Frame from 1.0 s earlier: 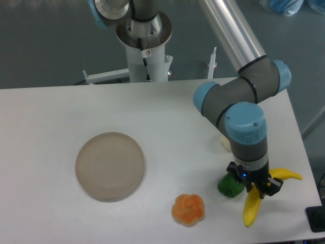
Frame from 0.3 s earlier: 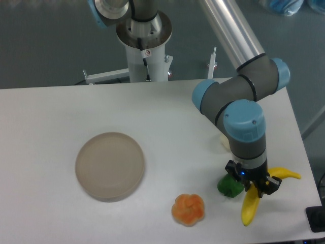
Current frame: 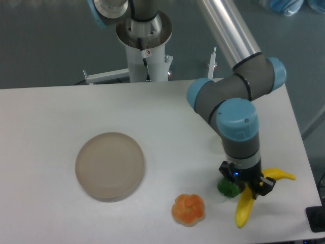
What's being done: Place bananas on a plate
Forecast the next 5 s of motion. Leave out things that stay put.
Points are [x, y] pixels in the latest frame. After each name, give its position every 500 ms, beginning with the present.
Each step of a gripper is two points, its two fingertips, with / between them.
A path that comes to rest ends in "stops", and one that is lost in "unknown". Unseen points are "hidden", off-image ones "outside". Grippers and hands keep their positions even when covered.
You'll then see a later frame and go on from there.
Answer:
yellow banana: [255, 189] [223, 193] [197, 188] [162, 174] [127, 161] [106, 153] [105, 154] [105, 155] [106, 157] stops
gripper: [254, 195]/[246, 192] [222, 201]/[214, 198] [196, 196]/[188, 194] [154, 174]/[146, 172] [113, 159]/[106, 157] [105, 158]/[99, 156] [104, 158]/[98, 155] [104, 159]/[97, 156] [110, 162]/[93, 155] [129, 164]/[104, 156] [178, 170]/[148, 165]

